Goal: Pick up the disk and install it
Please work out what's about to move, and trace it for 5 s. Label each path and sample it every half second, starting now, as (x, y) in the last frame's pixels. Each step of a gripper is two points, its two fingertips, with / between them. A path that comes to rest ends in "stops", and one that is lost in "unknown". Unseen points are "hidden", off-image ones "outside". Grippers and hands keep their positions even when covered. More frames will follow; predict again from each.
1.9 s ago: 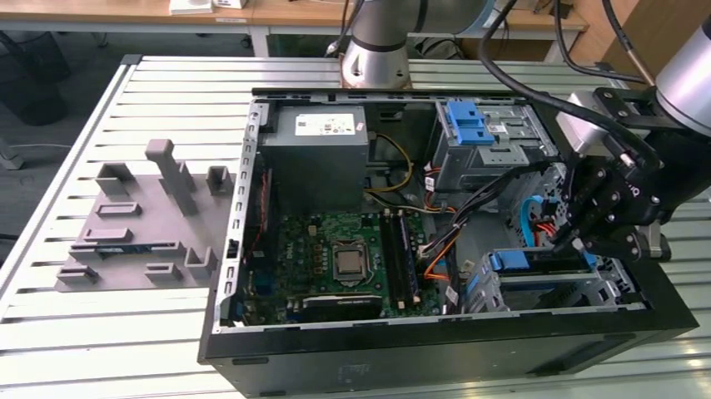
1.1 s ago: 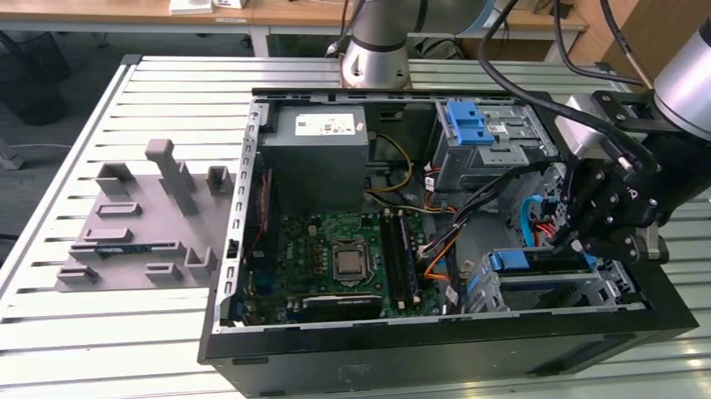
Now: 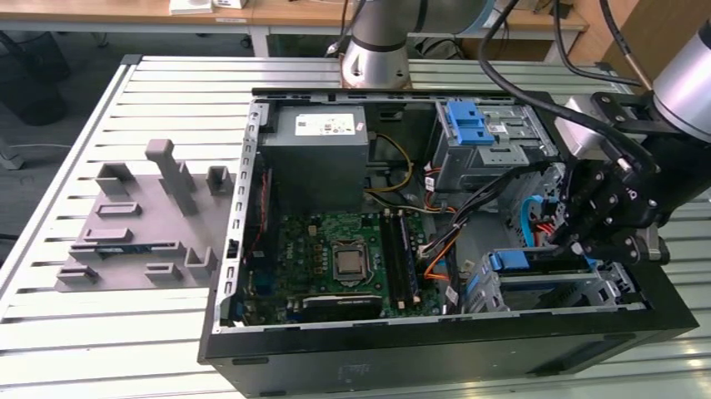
robot gripper: (550, 246)/(557, 255) (553, 241)/(560, 250) (554, 237)/(561, 247) (554, 235)/(561, 245) (554, 235)/(561, 245) (553, 235)/(560, 245) (553, 235)/(560, 245) (552, 235)/(559, 245) (550, 234)/(556, 244) (543, 233)/(550, 243) (542, 228)/(549, 238)

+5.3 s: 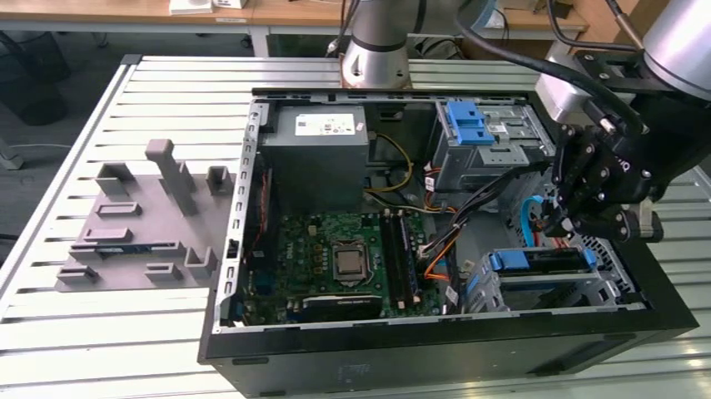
robot gripper: (541, 225)/(548, 235) (541, 223)/(548, 233) (542, 220)/(549, 229) (543, 215)/(550, 224) (543, 213)/(550, 222) (543, 212)/(549, 219) (542, 210)/(549, 217) (542, 209)/(549, 214) (540, 210)/(547, 216) stops

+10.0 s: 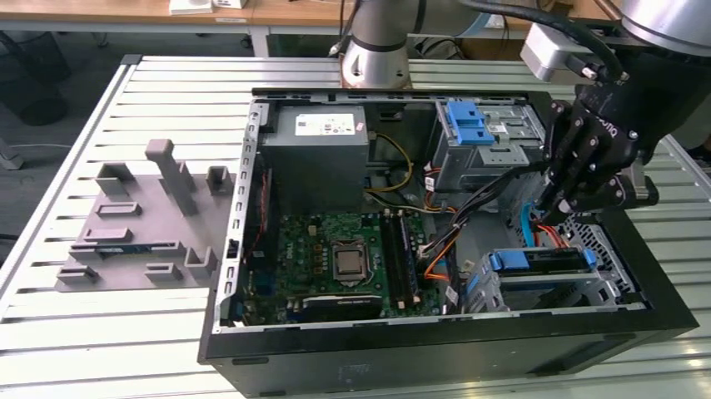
robot gripper: (539, 217)/(545, 224) (538, 220)/(544, 227) (536, 223)/(543, 229) (535, 225)/(541, 231) (533, 228)/(540, 235) (532, 232)/(538, 239) (530, 236)/(537, 244) (530, 239)/(537, 247) (531, 241)/(538, 250) (531, 244)/(538, 253) (532, 247)/(539, 255)

